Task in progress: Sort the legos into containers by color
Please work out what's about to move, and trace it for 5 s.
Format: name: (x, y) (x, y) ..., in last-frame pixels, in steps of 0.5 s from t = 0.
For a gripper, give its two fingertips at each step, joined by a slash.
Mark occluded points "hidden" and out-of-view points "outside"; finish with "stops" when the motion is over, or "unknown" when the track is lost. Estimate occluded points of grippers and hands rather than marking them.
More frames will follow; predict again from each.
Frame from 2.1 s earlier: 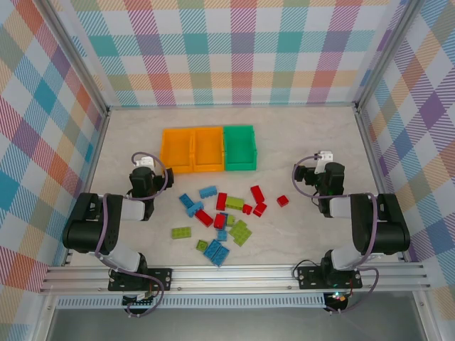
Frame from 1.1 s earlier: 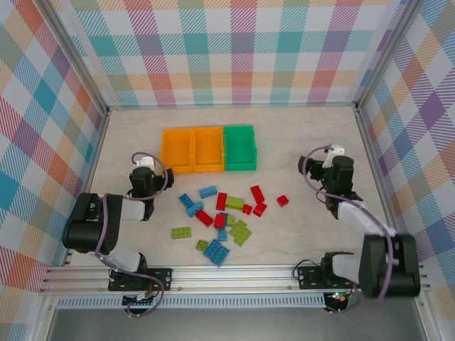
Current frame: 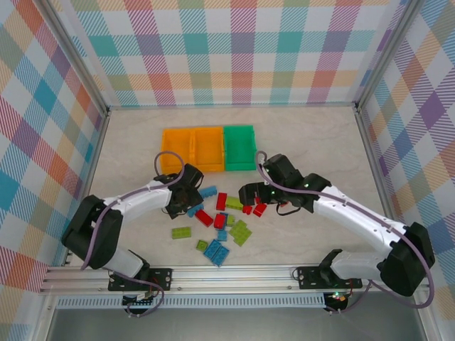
long red lego brick: (257, 194) (257, 194) (257, 194) (257, 194) (257, 194) (257, 193) (255, 186) (248, 171) (242, 156) (239, 150) (239, 150)
robot's left gripper: (178, 210)/(194, 201) (181, 202)/(187, 198) (168, 141)/(174, 138) (171, 147)/(181, 142) (192, 138)/(209, 139) (186, 179)/(206, 201) (180, 178)/(200, 199) (172, 175)/(194, 195) (169, 174)/(193, 190) (193, 196)/(215, 194) (165, 248)/(179, 230)
robot's right gripper: (243, 196)/(266, 193) (244, 195)/(267, 192) (241, 196)/(262, 193) (244, 195)/(266, 193) (247, 192)/(272, 188) (252, 193)/(265, 191) (250, 169)/(256, 168) (239, 137)/(247, 136) (240, 140)/(253, 137) (263, 184)/(284, 181) (255, 191)/(275, 191)

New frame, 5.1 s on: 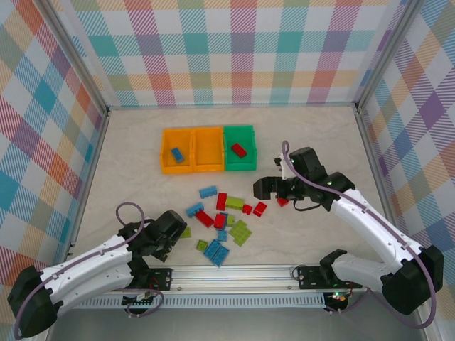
blue lego brick: (195, 209) (195, 209) (195, 209) (195, 209) (195, 209) (195, 209) (195, 209) (195, 209) (191, 200) (188, 191) (180, 161)
long lime green lego brick: (181, 232) (180, 235) (182, 222) (191, 188) (202, 171) (210, 158) stops
robot's left gripper: (167, 248)/(180, 227) (174, 242)/(182, 228) (175, 238)/(182, 232) (185, 160)/(192, 155) (203, 146)/(211, 142) (196, 139)/(211, 134) (188, 188)/(203, 192) (193, 203)/(204, 207) (193, 201)/(198, 202) (190, 187)/(194, 188) (171, 137)/(176, 136)
robot's right gripper: (254, 191)/(275, 191) (251, 192)/(271, 192) (235, 219)/(253, 213) (239, 211)/(259, 204) (242, 206)/(263, 199) (241, 205)/(263, 199) (238, 203)/(260, 197) (241, 205)/(263, 199) (242, 204)/(264, 199) (242, 204)/(265, 198) (245, 204)/(268, 199)

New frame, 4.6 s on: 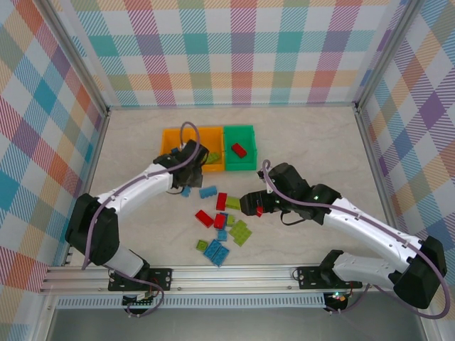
blue lego brick: (187, 189) (178, 154) hidden hidden hidden (186, 146) stops
small red lego brick: hidden hidden hidden (282, 201) (282, 202) hidden hidden (247, 157) stops
robot's left gripper: (187, 177)/(191, 177) (172, 136)/(177, 135) (172, 135)/(185, 133) (203, 153)/(222, 168) (214, 192)/(218, 223) (212, 203)/(210, 235) (201, 187)/(206, 217) (196, 183)/(202, 212) (193, 176)/(206, 203) (194, 168)/(220, 179) (192, 187)/(207, 201)
robot's right gripper: (242, 204)/(265, 198) (246, 204)/(269, 199) (267, 190)/(293, 193) (278, 192)/(297, 204) (278, 195)/(289, 204) (281, 196)/(286, 199) (242, 160)/(249, 160) (235, 149)/(245, 148) (234, 143)/(249, 140) (245, 181)/(261, 171) (247, 194)/(262, 184)

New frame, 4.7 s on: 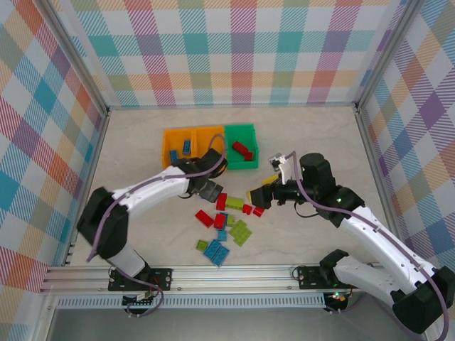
blue lego brick: (208, 192) hidden hidden hidden (180, 157) (187, 158) stops
robot's left gripper: (190, 178)/(211, 191) (197, 189)/(208, 198) (206, 191)/(209, 194) (189, 148)/(194, 149) (176, 146)/(186, 146) (183, 140)/(200, 144) (191, 194)/(200, 222) (196, 199)/(201, 229) (189, 194)/(198, 223) (181, 181)/(197, 206) (172, 176)/(193, 195)
robot's right gripper: (248, 193)/(262, 183) (247, 195)/(262, 185) (247, 196)/(263, 188) (248, 195)/(264, 187) (251, 196)/(268, 188) (247, 203)/(264, 193) (234, 203)/(246, 193) (233, 207)/(239, 202) (224, 178)/(230, 173) (208, 153)/(216, 148) (212, 152)/(224, 145)

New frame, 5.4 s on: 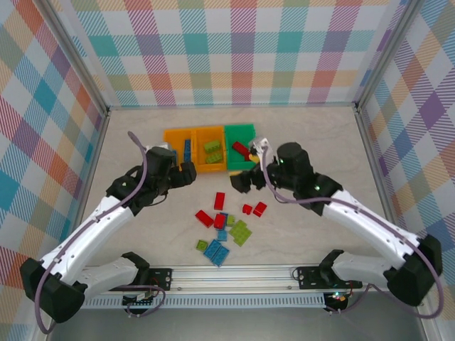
long red lego brick: (204, 218) (204, 218) (202, 221) hidden hidden (231, 151) (230, 154) (230, 154) (230, 154) (230, 154) hidden
long lime green lego brick: (242, 237) (242, 237) (242, 237) (242, 237) (242, 237) (242, 237) (242, 237) hidden hidden (238, 196) (222, 167)
robot's left gripper: (166, 174)/(189, 168) (188, 220)/(205, 205) (198, 227)/(208, 219) (198, 211)/(205, 207) (232, 146)/(239, 144) (234, 144)/(247, 141) (224, 135)/(239, 136) (188, 185)/(203, 213) (188, 222)/(188, 253) (192, 218)/(193, 249) (180, 203)/(192, 231)
robot's right gripper: (230, 174)/(249, 158) (238, 207)/(250, 190) (239, 211)/(252, 195) (239, 220)/(252, 205) (249, 204)/(268, 190) (252, 203)/(272, 191) (248, 212)/(268, 205) (236, 242)/(255, 229) (240, 241)/(252, 231) (238, 229)/(250, 220) (215, 168)/(228, 162)

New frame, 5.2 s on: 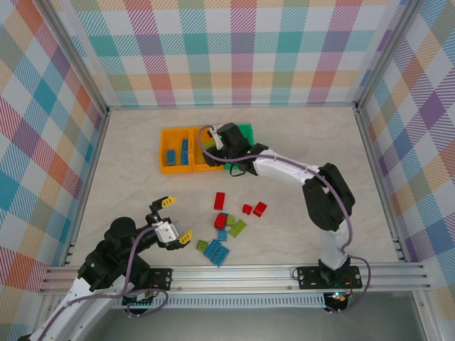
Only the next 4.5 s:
long lime green lego brick: (210, 148) (203, 156) (199, 156) hidden (199, 156) hidden hidden hidden hidden (199, 156)
long red lego brick: (220, 201) (220, 201) (220, 201) (220, 201) (222, 194) (229, 176) (235, 158) (239, 147) stops
robot's left gripper: (177, 201)/(190, 228) (175, 196)/(192, 221) (185, 173)/(207, 177) (208, 186)/(230, 187) (212, 197)/(224, 197) (224, 171)/(231, 172) (239, 137)/(247, 138) (232, 138)/(245, 139) (191, 155)/(211, 168) (168, 199)/(182, 227)
robot's right gripper: (208, 154)/(220, 148) (205, 147)/(222, 138) (230, 163)/(251, 151) (253, 207)/(271, 198) (253, 208)/(273, 201) (250, 217)/(268, 211) (251, 219)/(270, 214) (251, 220)/(271, 216) (234, 236)/(254, 225) (229, 237)/(247, 222)

